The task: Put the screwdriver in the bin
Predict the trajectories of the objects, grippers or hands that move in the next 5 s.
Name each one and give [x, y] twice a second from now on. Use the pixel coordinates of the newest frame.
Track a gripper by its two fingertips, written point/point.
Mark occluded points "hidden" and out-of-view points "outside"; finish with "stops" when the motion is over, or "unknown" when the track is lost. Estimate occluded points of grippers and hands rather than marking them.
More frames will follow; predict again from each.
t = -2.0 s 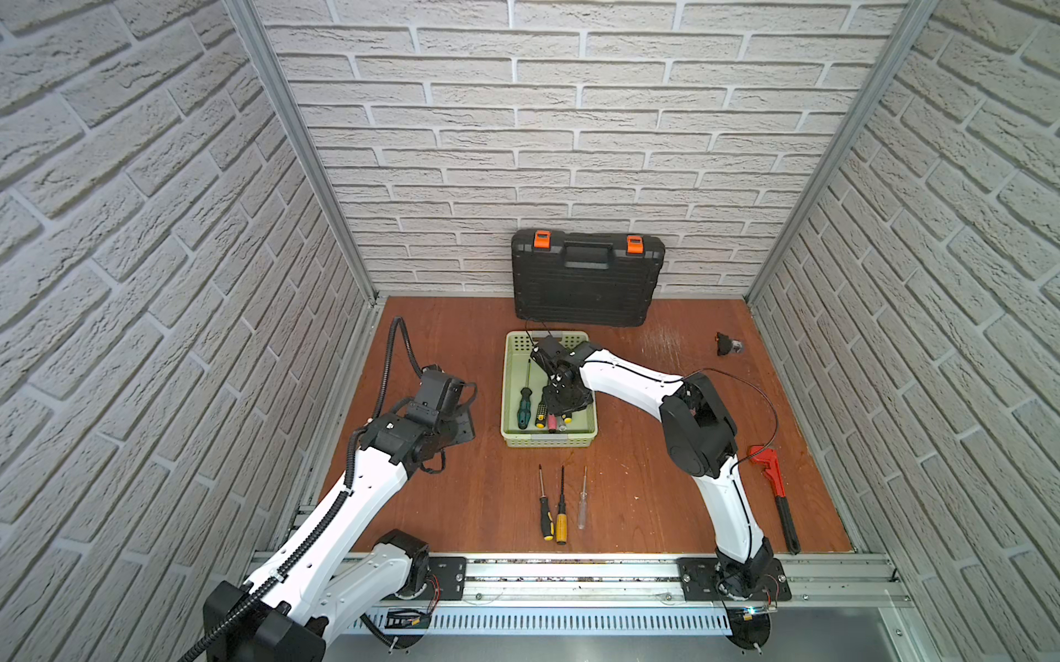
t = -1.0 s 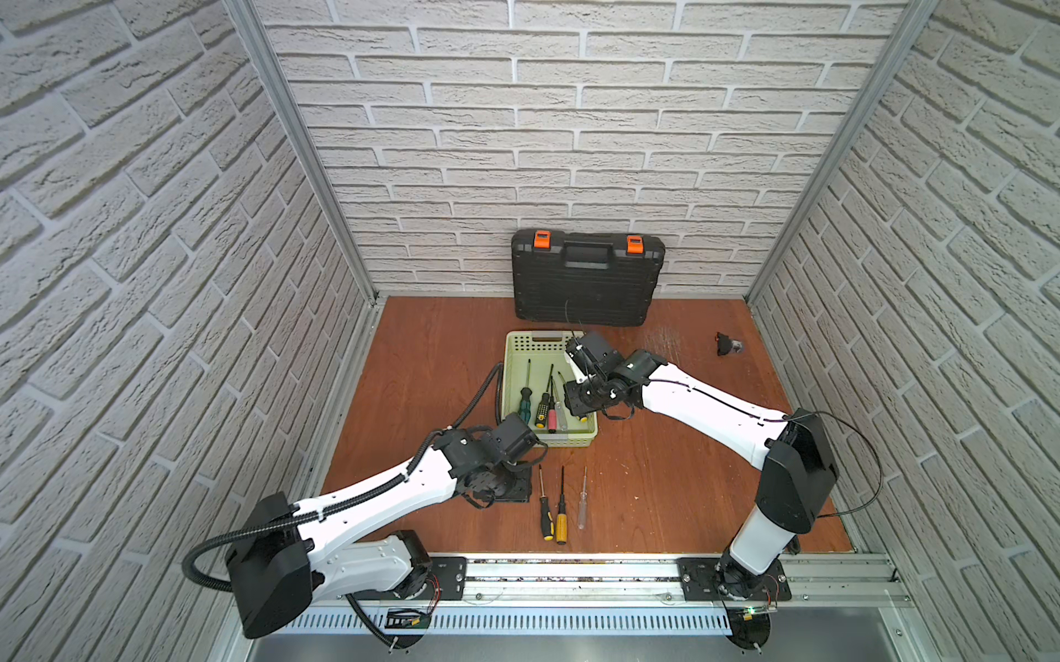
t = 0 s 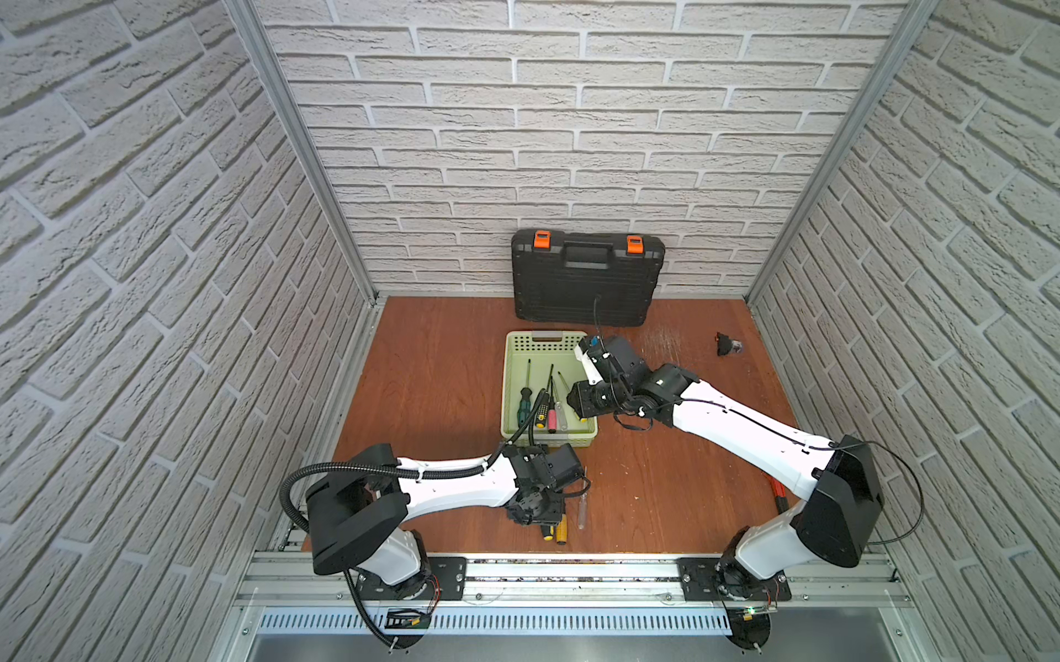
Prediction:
black and yellow screwdriver: [545, 503] [540, 505] [533, 501] [523, 427] [535, 394] [536, 400] stops
robot's left gripper: [534, 517]/[553, 518] [538, 525]/[548, 526] [531, 520]/[543, 522] [523, 449]/[533, 448] [534, 405]/[543, 404] [530, 413]/[539, 413] [535, 413]/[547, 413] [526, 405]/[541, 406] [510, 401]/[526, 401] [491, 418]/[508, 417] [480, 418]/[498, 416]
robot's right gripper: [568, 400]/[580, 398] [565, 400]/[577, 397] [563, 396]/[575, 393] [561, 387]/[573, 385] [566, 389]/[578, 387] [567, 392]/[579, 390] [566, 396]/[578, 393] [562, 405]/[576, 401] [575, 473]/[589, 468] [581, 497]/[599, 494] [579, 502]/[594, 499]

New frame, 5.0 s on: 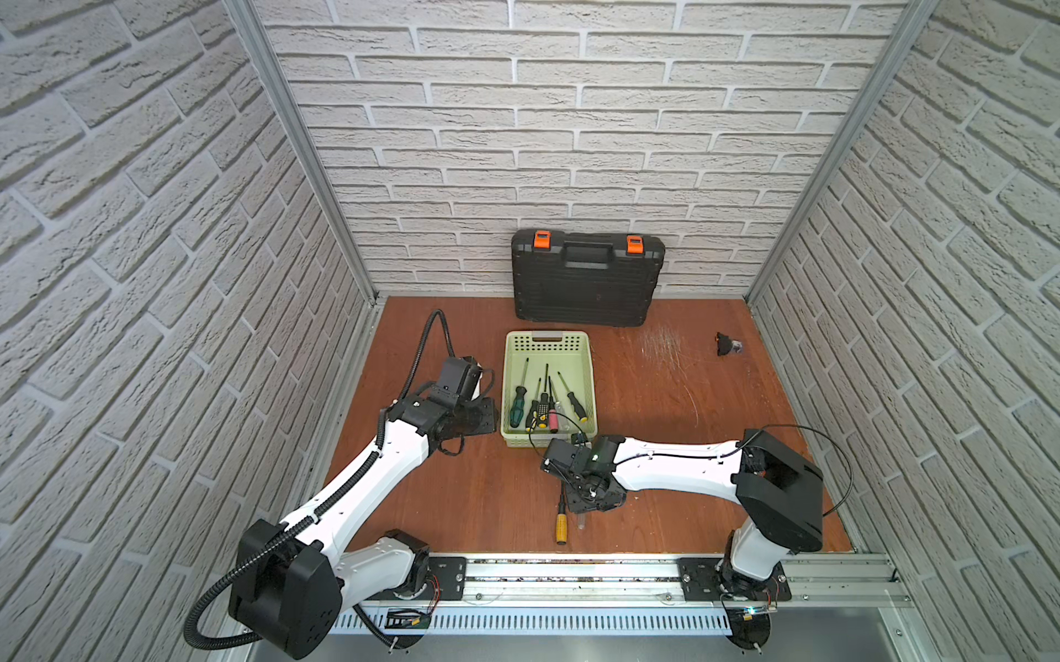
thin clear-handled screwdriver: [583, 496] [583, 496] [587, 499] [593, 482] [557, 412] stops
robot's left gripper: [480, 418]/[498, 416] [480, 417]/[497, 416] [479, 413]/[497, 411] [481, 402]/[498, 397] [469, 405]/[486, 398] [464, 423]/[480, 416] [464, 430]/[481, 422] [458, 430]/[476, 420] [456, 431]/[475, 420] [460, 430]/[480, 419] [482, 441]/[503, 435]
robot's right gripper: [579, 502]/[593, 499] [576, 504]/[588, 502] [582, 508]/[587, 507] [585, 487]/[590, 485] [541, 390]/[545, 388] [557, 391]/[561, 389] [555, 399]/[559, 397] [556, 405]/[560, 404] [557, 405]/[565, 402] [551, 394]/[562, 391] [561, 389]/[575, 384]

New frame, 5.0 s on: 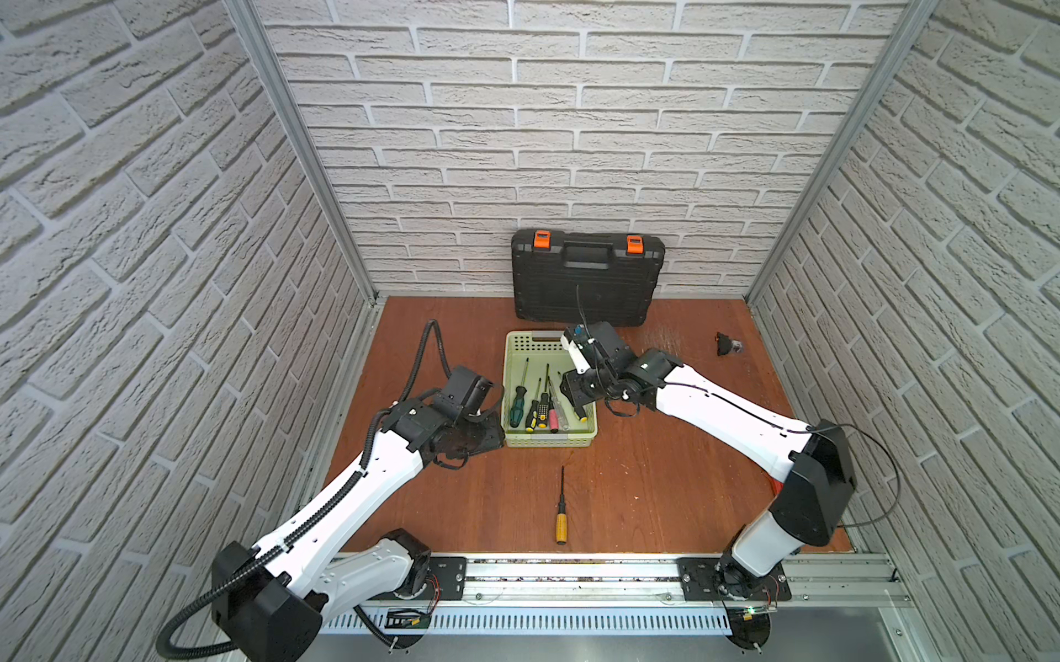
orange-handled screwdriver: [561, 505] [561, 505] [561, 505] [561, 505] [561, 505] [560, 506] [564, 485] [546, 398] [537, 387] [532, 396] [530, 401]
robot's left gripper: [482, 441]/[503, 435] [520, 469]/[543, 471] [555, 495]/[577, 500] [556, 520]/[580, 525] [554, 528]/[572, 532] [557, 528]/[566, 531] [562, 509]/[571, 512] [541, 408]/[550, 408] [531, 402]/[539, 403] [526, 412]/[534, 413] [524, 414]/[538, 415]
robot's right gripper: [561, 389]/[575, 384] [585, 398]/[600, 392] [600, 406]/[616, 402] [602, 405]/[618, 400] [600, 406]/[616, 402] [605, 408]/[620, 405] [605, 391]/[621, 388] [599, 380]/[614, 378] [584, 392]/[598, 390] [580, 395]/[594, 392] [577, 397]/[590, 395]

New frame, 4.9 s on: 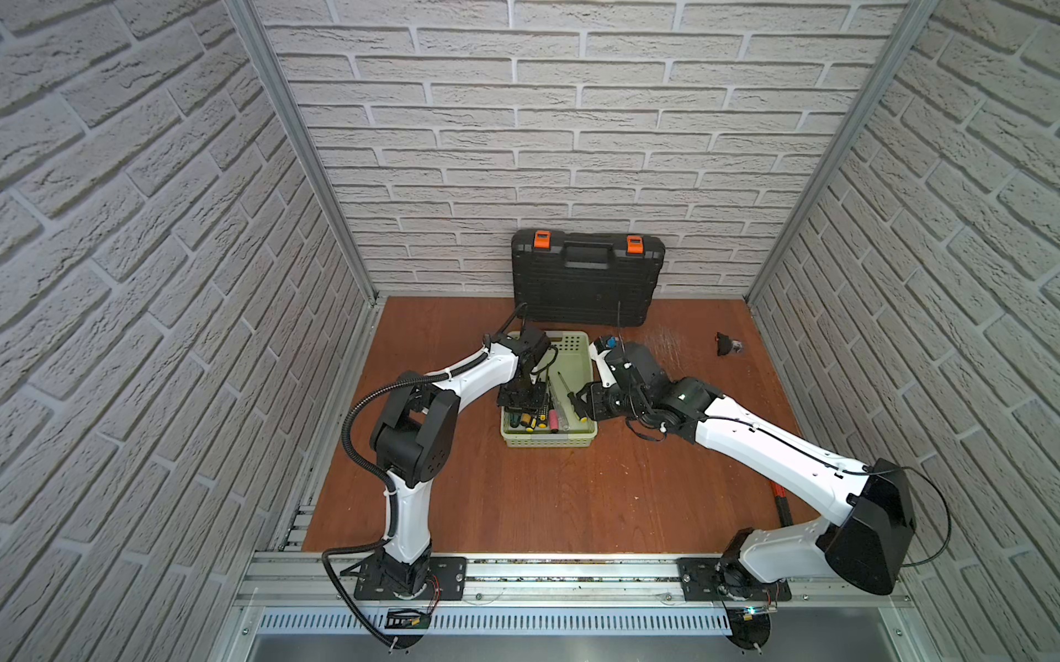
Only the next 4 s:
robot's left gripper: [525, 414]/[537, 415] [521, 403]/[539, 405] [473, 386]/[505, 383] [406, 379]/[447, 371] [392, 391]/[432, 387] stops
robot's right gripper: [577, 397]/[590, 395] [579, 398]/[593, 396] [589, 386]/[611, 381] [640, 351]/[676, 342] [669, 375]/[711, 371] [666, 377]/[707, 373] [658, 400]/[695, 395] [658, 389]/[696, 385] [658, 389]/[695, 385]

